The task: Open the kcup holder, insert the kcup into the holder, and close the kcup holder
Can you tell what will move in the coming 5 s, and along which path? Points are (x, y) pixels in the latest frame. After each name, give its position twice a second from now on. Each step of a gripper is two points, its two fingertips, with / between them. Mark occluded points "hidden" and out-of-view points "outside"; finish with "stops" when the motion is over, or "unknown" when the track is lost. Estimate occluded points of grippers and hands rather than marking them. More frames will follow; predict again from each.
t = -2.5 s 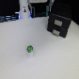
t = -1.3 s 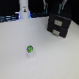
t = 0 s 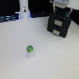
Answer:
black k-cup holder drawer with silver handle: (59, 21) (59, 21) (59, 21) (59, 21) (59, 22) (59, 24) (58, 25) (58, 26) (58, 26) (58, 28) (58, 28)
robot gripper: (55, 16)/(65, 19) (55, 19)/(64, 22) (55, 21)/(63, 24) (54, 23)/(62, 25) (54, 24)/(62, 27) (53, 27)/(61, 30) (52, 30)/(61, 33) (51, 31)/(61, 34) (51, 33)/(61, 36) (50, 35)/(60, 39) (50, 37)/(60, 41)

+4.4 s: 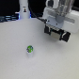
black k-cup holder drawer with silver handle: (58, 28) (58, 28) (57, 29) stops
robot gripper: (50, 35)/(60, 39) (50, 36)/(60, 40) (49, 38)/(59, 43) (47, 39)/(59, 44) (44, 38)/(57, 46) (40, 37)/(50, 48) (36, 36)/(41, 50) (33, 40)/(35, 54) (31, 45)/(32, 57) (31, 46)/(31, 56) (30, 47)/(31, 55)

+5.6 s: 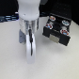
white k-cup with green lid: hidden hidden hidden (49, 23) (56, 19) (59, 18) (60, 18) (60, 20) (60, 21) (61, 18) (60, 19)
robot gripper: (30, 49)/(30, 54) (36, 38)/(38, 44) (41, 28)/(45, 33) (47, 17)/(52, 22) (53, 14)/(59, 17) (56, 13)/(63, 16) (57, 14)/(64, 16) (57, 16)/(64, 18) (57, 17)/(64, 19) (58, 14)/(65, 16) (57, 14)/(64, 16)

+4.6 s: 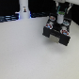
white k-cup with green lid: (61, 17) (60, 19) (59, 20) (58, 21) (59, 22) (59, 23) (59, 24) (58, 25) (58, 26) stops
robot gripper: (58, 13)/(65, 15) (57, 14)/(64, 17) (56, 16)/(63, 18) (55, 17)/(62, 19) (56, 18)/(63, 20) (56, 19)/(63, 21) (55, 20)/(62, 23) (55, 20)/(64, 23) (54, 18)/(67, 21) (52, 21)/(67, 25) (51, 26)/(66, 30)

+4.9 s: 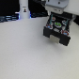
black k-cup holder drawer with silver handle: (57, 30) (57, 30) (57, 30) (58, 29) (58, 27) (58, 25) (59, 23) (59, 22) stops
robot gripper: (51, 24)/(66, 28) (50, 31)/(65, 36) (50, 38)/(64, 43) (51, 37)/(64, 41) (53, 36)/(65, 38) (56, 32)/(68, 33) (60, 28)/(70, 28) (62, 25)/(71, 26) (62, 25)/(72, 26) (63, 25)/(72, 25) (64, 25)/(74, 25)

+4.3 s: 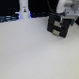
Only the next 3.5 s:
robot gripper: (62, 25)/(72, 26) (64, 25)/(73, 25) (65, 25)/(75, 24) (67, 24)/(76, 24) (67, 25)/(76, 25) (67, 26)/(76, 26) (66, 26)/(76, 26) (67, 25)/(76, 25)

